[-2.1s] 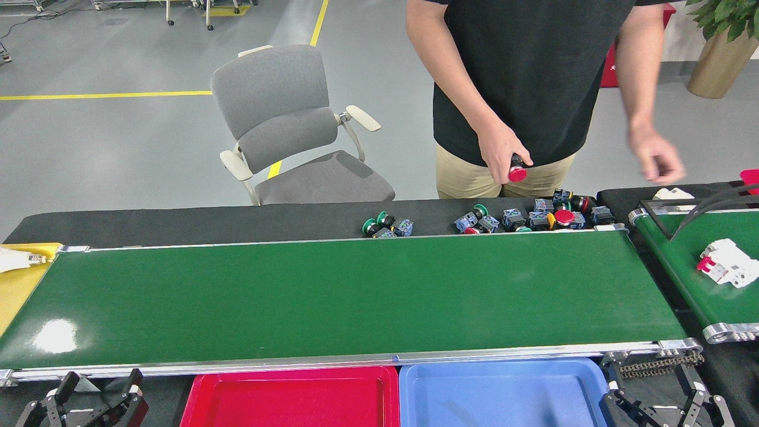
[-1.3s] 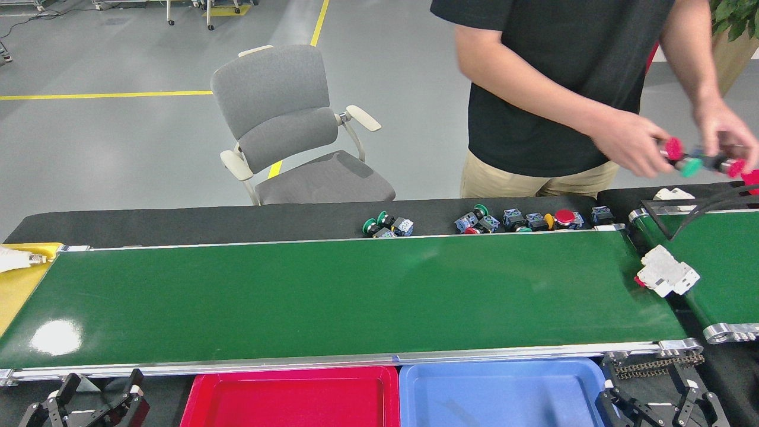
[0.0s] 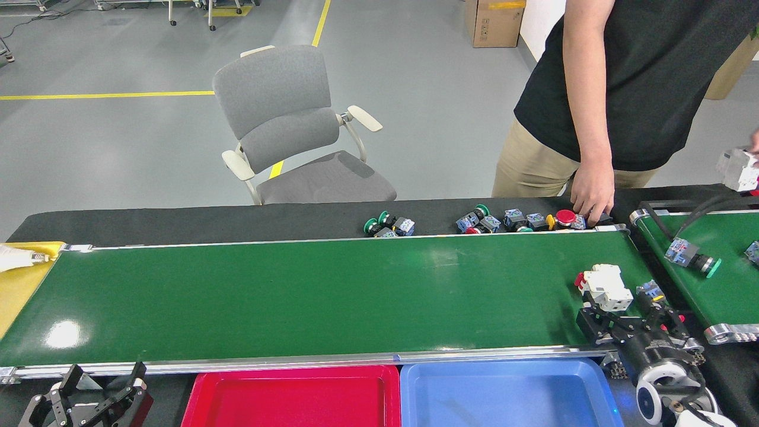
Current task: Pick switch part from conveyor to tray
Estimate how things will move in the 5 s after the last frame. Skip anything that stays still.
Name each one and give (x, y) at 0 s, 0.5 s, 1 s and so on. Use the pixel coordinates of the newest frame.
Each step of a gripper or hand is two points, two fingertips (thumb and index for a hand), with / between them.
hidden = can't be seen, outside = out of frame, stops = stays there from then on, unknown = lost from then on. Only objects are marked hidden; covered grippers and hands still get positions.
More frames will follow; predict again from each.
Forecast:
white circuit breaker: (604, 288) (584, 289) (558, 304) (555, 385) (548, 403) (549, 404) (552, 404) (557, 403) (558, 403) (555, 402) (550, 400)
white circuit breaker: (740, 170) (656, 187) (677, 195) (755, 253) (733, 259) (707, 263) (673, 272) (643, 283) (617, 284) (588, 284) (560, 283)
red push-button switch: (658, 304) (642, 308) (612, 308) (577, 306) (553, 309) (528, 310) (500, 299) (454, 299) (387, 353) (336, 421) hidden
green push-button switch: (693, 257) (649, 286) (619, 287) (585, 285) (563, 288) (540, 289) (515, 286) (470, 291) (408, 329) (369, 377) (367, 380)
red push-button switch: (758, 259) (741, 265) (699, 268) (628, 279) (597, 281) (577, 283) (550, 280) (522, 277) (496, 278) (468, 278) (440, 278)
green push-button switch: (516, 222) (522, 223) (520, 222) (514, 221) (517, 222) (597, 202) (728, 202) (721, 279) (667, 330) (636, 329) (605, 327)
red push-button switch: (601, 218) (607, 218) (607, 208) (608, 171) (603, 180) (656, 176) (747, 165) (758, 199) (751, 269) (725, 269) (680, 271)
yellow push-button switch: (541, 221) (546, 222) (544, 221) (537, 220) (548, 212) (646, 171) (745, 153) hidden hidden hidden (739, 268)
red push-button switch: (569, 219) (574, 221) (572, 220) (565, 218) (566, 220) (580, 217) (607, 214) (613, 216) (613, 216) (635, 201) (701, 155)
hand on the left: (610, 211)/(592, 224) (618, 217)/(593, 227) (620, 205)/(597, 217) (602, 167)/(579, 180) (539, 208)/(517, 219) (621, 192)/(610, 215) (739, 182)/(725, 215) (702, 204)/(686, 227) (626, 191)/(612, 203) (635, 200)/(616, 206) (659, 135)/(658, 168)
hand on the right: (751, 149)/(758, 172) (659, 171)/(679, 201) (663, 167)/(686, 194) (711, 176)/(728, 183) (594, 176)/(591, 195) (650, 159)/(657, 177) (744, 142)/(758, 156) (746, 142)/(758, 152) outside (701, 166)/(713, 179) (703, 145)/(706, 168)
robot's left gripper: (82, 369)/(141, 367) (86, 364)/(145, 362) (87, 364)/(145, 361) (88, 366)/(146, 363) (94, 366)/(152, 366) (95, 365)/(152, 366) (98, 358)/(155, 359) (98, 358)/(155, 358) (98, 358)/(155, 358) (92, 366)/(150, 365) (94, 367)/(151, 366)
robot's right gripper: (642, 298)/(591, 297) (602, 291)/(557, 294) (549, 278)/(548, 279) (578, 371)/(529, 382) (610, 351)/(556, 351) (553, 313)/(506, 317) (541, 295)/(495, 299) (479, 285)/(478, 285) (379, 345)/(350, 393) (420, 336)/(384, 374) (581, 360)/(527, 354)

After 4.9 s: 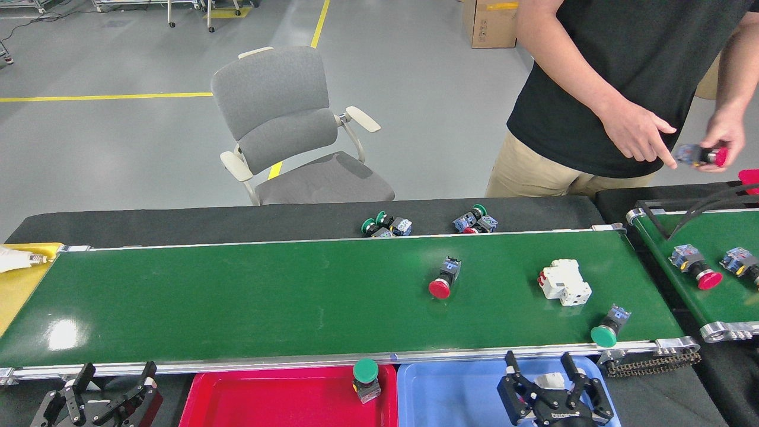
white circuit breaker: (565, 282) (542, 285) (516, 285) (488, 286) (460, 287) (417, 285) (394, 287) (370, 289) (352, 290) (327, 292) (298, 295)
red push-button switch: (445, 278) (423, 279) (396, 280) (369, 280) (343, 281) (300, 286) (278, 288) (254, 288) (289, 318) hidden hidden
green push-button switch: (611, 326) (586, 329) (548, 329) (463, 342) (356, 402) (330, 412) (333, 411) (334, 410) (339, 409) stops
red push-button switch: (695, 266) (629, 292) (602, 293) (575, 294) (547, 294) (502, 289) (480, 291) (456, 293) (447, 295) (336, 392) (290, 423)
yellow push-button switch: (745, 267) (719, 273) (658, 290) (616, 297) (587, 297) (542, 289) (520, 292) (497, 292) (481, 292) (457, 295) (429, 296)
red push-button switch: (701, 155) hidden (689, 256) (667, 259) (625, 257) (577, 248) (557, 251) (536, 252) (522, 257) (500, 259) (474, 260)
red push-button switch: (482, 225) (485, 227) (485, 226) (575, 221) (738, 244) (749, 236) (725, 243) (695, 247) (666, 256) (605, 277) (569, 281)
red push-button switch: hidden hidden (739, 263) (716, 267) (663, 276) (594, 275) (572, 279) (549, 281) (533, 285) (509, 288) (482, 289)
green push-button switch: (470, 218) (473, 218) (473, 219) (566, 217) (729, 248) (712, 243) (682, 248) (632, 267) (600, 284) (575, 289) (547, 289)
green push-button switch: (377, 230) (381, 230) (381, 230) (380, 230) (377, 230) (371, 227) (429, 211) (603, 168) (737, 235) (737, 255) (704, 255)
green push-button switch: (395, 224) (398, 224) (398, 224) (398, 224) (395, 224) (387, 221) (442, 205) (592, 165) hidden (758, 261) (741, 260)
hand on the left: (675, 130)/(675, 167) (603, 153)/(595, 173) (533, 207)/(505, 214) (584, 212)/(557, 228) (734, 221)/(709, 230) (526, 174)/(516, 189) (490, 194)/(473, 208) (624, 163)/(602, 180) (659, 159)/(642, 169) (524, 148)/(514, 160) (520, 147)/(512, 157)
hand on the right: (703, 145)/(706, 168) outside (613, 153)/(614, 165) (596, 165)/(595, 184) outside (640, 147)/(640, 156) (591, 152)/(590, 161) (641, 147)/(645, 162) (706, 147)/(711, 155) (660, 163)/(655, 173) (613, 173)/(606, 184)
robot's left gripper: (94, 367)/(151, 366) (99, 365)/(155, 365) (100, 365)/(156, 365) (100, 362)/(157, 362) (181, 320)/(231, 334) (236, 311)/(280, 327) (237, 290)/(280, 302) (244, 280)/(272, 284) (293, 303)/(295, 304) (279, 397)/outside (143, 375)/(196, 369)
robot's right gripper: (568, 358)/(517, 355) (600, 348)/(545, 336) (559, 328)/(552, 326) (454, 329)/(448, 332) (382, 362)/(355, 414) (554, 342)/(503, 341) (527, 316)/(477, 318) (476, 299)/(450, 302) (459, 295)/(449, 296) (396, 362)/(357, 403) (429, 359)/(387, 393)

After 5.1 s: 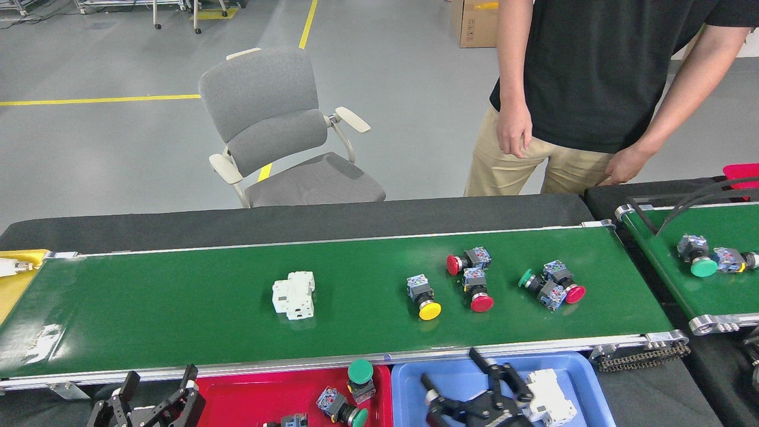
white circuit breaker: (546, 397) (547, 398) (551, 399) (557, 402) (553, 400) (552, 400) (550, 399) (558, 403) (565, 406) stops
white circuit breaker: (293, 295) (268, 297) (247, 296) (235, 293) (227, 300) (288, 319) (396, 366) (449, 410) (456, 416) stops
green push-button switch: (361, 381) (362, 380) (366, 379) (373, 378) (369, 380) (367, 380) (366, 380) (374, 379) (382, 378) stops
green push-button switch: (342, 408) (342, 407) (346, 405) (353, 403) (349, 404) (348, 405) (346, 405) (355, 404) (362, 404) stops
red push-button switch: (286, 425) (287, 424) (292, 422) (297, 419) (294, 420) (293, 423) (291, 423) (299, 422) (306, 420) stops
yellow push-button switch: (423, 297) (398, 298) (374, 299) (356, 298) (326, 300) (298, 302) (269, 304) (251, 302) (234, 298) (214, 295) (186, 295)
red push-button switch: (468, 260) (445, 261) (423, 262) (407, 264) (379, 265) (353, 267) (326, 268) (311, 268) (294, 266) (276, 263) (248, 264)
red push-button switch: (563, 281) (539, 283) (517, 285) (501, 288) (471, 289) (443, 289) (415, 290) (397, 292) (379, 291) (359, 291) (329, 290)
red push-button switch: (477, 289) (452, 291) (430, 292) (413, 300) (340, 357) (290, 392) (287, 390) (294, 389) (301, 386) stops
green push-button switch: (542, 289) (517, 290) (494, 293) (477, 295) (446, 296) (419, 297) (391, 298) (372, 298) (354, 297) (333, 296) (303, 296)
green push-button switch: (697, 255) (652, 259) (597, 271) (583, 276) (552, 275) (526, 276) (499, 276) (483, 279) (466, 280) (445, 281) (421, 279)
green push-button switch: (736, 260) (702, 264) (657, 270) (608, 271) (578, 271) (551, 271) (523, 271) (507, 274) (492, 275) (474, 271) (449, 261)
hand on the left: (528, 147)/(519, 157) (477, 143)/(470, 153) (457, 134)/(452, 144) (459, 120)/(452, 130) (465, 97)/(463, 111) (486, 51)/(498, 82) (486, 54)/(502, 92) (513, 66)/(521, 111) (537, 77)/(538, 123) (548, 88)/(545, 130) (537, 86)/(534, 130)
hand on the right: (605, 174)/(598, 185) (588, 167)/(583, 176) (549, 147)/(552, 156) (540, 124)/(548, 131) (513, 102)/(512, 116) (465, 50)/(469, 77) (467, 56)/(470, 84) (491, 68)/(492, 101) (514, 77)/(512, 113) (526, 88)/(520, 121) (517, 86)/(510, 122)
robot's left gripper: (140, 375)/(193, 370) (197, 332)/(248, 338) (217, 309)/(265, 313) (212, 294)/(257, 293) (227, 299)/(231, 299) (252, 305)/(257, 307) (404, 351)/(427, 370) (401, 365)/(449, 402) (169, 340)/(226, 338) (182, 330)/(233, 335) (161, 300)/(210, 299)
robot's right gripper: (476, 352)/(432, 373) (533, 323)/(481, 327) (463, 293)/(417, 303) (426, 292)/(423, 293) (366, 352)/(319, 390) (457, 336)/(405, 355) (575, 330)/(518, 327) (595, 326)/(539, 324) (520, 309)/(470, 316) (475, 282)/(430, 292) (426, 275)/(421, 276)

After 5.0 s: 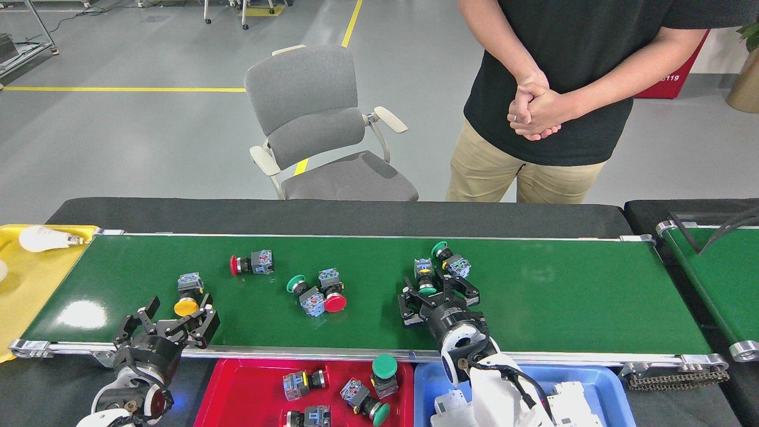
white circuit breaker: (569, 409) (543, 395) (547, 396) (544, 396) (539, 394) (527, 385) (518, 382) (513, 380) (517, 382) (524, 385) (524, 386)
white circuit breaker: (459, 416) (439, 411) (439, 412) (438, 413) (435, 413) (423, 411) (416, 410) (412, 409) (415, 409) (422, 411) (422, 411)
green push-button switch: (384, 376) (360, 377) (364, 378) (361, 381) (358, 382) (345, 385) (338, 385) (334, 385) (337, 385) (343, 385) (344, 385)
green push-button switch: (364, 401) (343, 404) (345, 405) (343, 408) (339, 409) (327, 412) (320, 414) (316, 415) (319, 414) (326, 413) (326, 414)
red push-button switch: (308, 418) (287, 424) hidden hidden hidden hidden hidden hidden hidden hidden hidden
yellow push-button switch: (189, 294) (131, 311) (161, 320) hidden hidden hidden hidden hidden hidden hidden hidden
red push-button switch: (251, 263) (195, 276) (173, 276) (140, 282) (110, 288) (59, 303) (21, 316) (2, 324) hidden hidden hidden
red push-button switch: (332, 289) (278, 297) (255, 299) (222, 304) (191, 309) (143, 322) (97, 332) (55, 342) (95, 337) (222, 408) hidden
red push-button switch: (305, 382) (281, 392) (284, 388) (280, 392) (276, 393) (262, 399) (255, 403) (251, 404) (254, 403) (262, 399) (263, 398)
green push-button switch: (306, 295) (251, 306) (227, 306) (194, 311) (162, 317) (113, 332) (67, 344) (25, 351) (70, 345) (197, 408) (199, 417)
green push-button switch: (425, 279) (357, 292) (275, 417) (276, 413) (274, 419) (263, 424) (257, 426) (253, 426) (256, 426) (265, 424) (265, 423)
green push-button switch: (452, 261) (398, 260) (376, 262) (347, 265) (319, 267) (275, 273) (238, 280) (207, 285) (186, 287) (169, 286) (143, 290)
hand on the left: (540, 87)/(536, 130) (489, 81)/(491, 125) (497, 84)/(497, 129) (493, 85)/(493, 130) (484, 85)/(485, 129) (460, 81)/(461, 126) (447, 81)/(448, 126) (440, 82)/(441, 126) (444, 82)/(445, 126) (455, 83)/(456, 128) (458, 84)/(459, 129)
hand on the right: (519, 87)/(512, 122) (469, 81)/(464, 118) (477, 84)/(471, 121) (471, 85)/(467, 122) (463, 85)/(459, 122) (439, 81)/(437, 119) (425, 81)/(424, 119) (417, 83)/(417, 120) (422, 83)/(421, 120) (433, 83)/(431, 121) (437, 84)/(435, 122)
robot's left gripper: (162, 301)/(211, 300) (130, 306)/(158, 300) (189, 331)/(198, 332) (243, 406)/(287, 425) (89, 408)/(153, 398) (85, 372)/(145, 364) (62, 353)/(119, 343) (23, 353)/(72, 338) (82, 343)/(100, 337) (203, 423)/outside (117, 425)/(172, 424)
robot's right gripper: (428, 274)/(422, 276) (364, 285)/(356, 290) (311, 343)/(266, 390) (564, 337)/(511, 338) (584, 330)/(531, 337) (571, 330)/(520, 341) (571, 333)/(521, 344) (565, 335)/(516, 347) (564, 335)/(514, 348) (571, 334)/(521, 346) (584, 344)/(531, 354)

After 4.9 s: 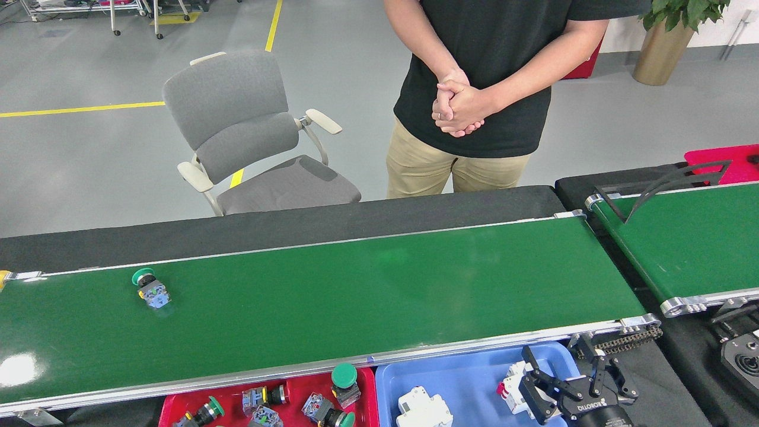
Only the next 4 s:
white circuit breaker: (525, 387) (520, 384) (516, 382) (506, 377) (492, 370) (522, 384) (538, 393) (538, 394) (550, 400)
white circuit breaker: (423, 412) (419, 410) (415, 409) (407, 408) (395, 407) (419, 410) (433, 412) (433, 413) (444, 414)
green push-button switch: (345, 385) (340, 385) (336, 385) (327, 387) (315, 390) (341, 384) (354, 383) (355, 384) (366, 382)
green push-button switch: (327, 414) (322, 414) (318, 414) (311, 416) (299, 419) (324, 412) (337, 410) (337, 411) (349, 408)
red push-button switch: (264, 397) (258, 401) (254, 402) (245, 406) (233, 412) (261, 398) (275, 392) (276, 393) (287, 388)
green push-button switch: (199, 416) (199, 419) (196, 420) (190, 425) (178, 426) (200, 416) (214, 409) (213, 410) (224, 403)
green push-button switch: (266, 422) (261, 423) (256, 425) (247, 426) (235, 426) (261, 421) (274, 419) (275, 419) (286, 414)
green push-button switch: (151, 288) (116, 296) (80, 303) (42, 316) hidden (139, 299) hidden hidden hidden
hand on the left: (459, 84)/(460, 129) (454, 84)/(455, 129) (448, 84)/(450, 129) (434, 85)/(435, 129) (409, 86)/(410, 129) (452, 87)/(453, 130) (479, 87)/(481, 131) (481, 88)/(482, 133) (497, 93)/(498, 138)
hand on the right: (439, 84)/(436, 122) (433, 85)/(430, 123) (427, 85)/(426, 123) (413, 87)/(413, 123) (387, 88)/(388, 124) (431, 87)/(430, 124) (459, 87)/(456, 124) (461, 88)/(458, 126) (477, 93)/(473, 129)
robot's left gripper: (165, 424)/outside (26, 408)/(92, 395) (24, 325)/(83, 311) (15, 334)/(70, 315) outside (97, 306)/(106, 304) (210, 407)/outside outside/(125, 420) (65, 371)/(127, 369)
robot's right gripper: (579, 339)/(527, 350) (587, 341)/(533, 351) (585, 336)/(531, 346) (574, 334)/(521, 345) (547, 324)/(496, 338) (584, 321)/(530, 330) (605, 342)/(549, 346) (604, 347)/(548, 352) (603, 349)/(548, 353)

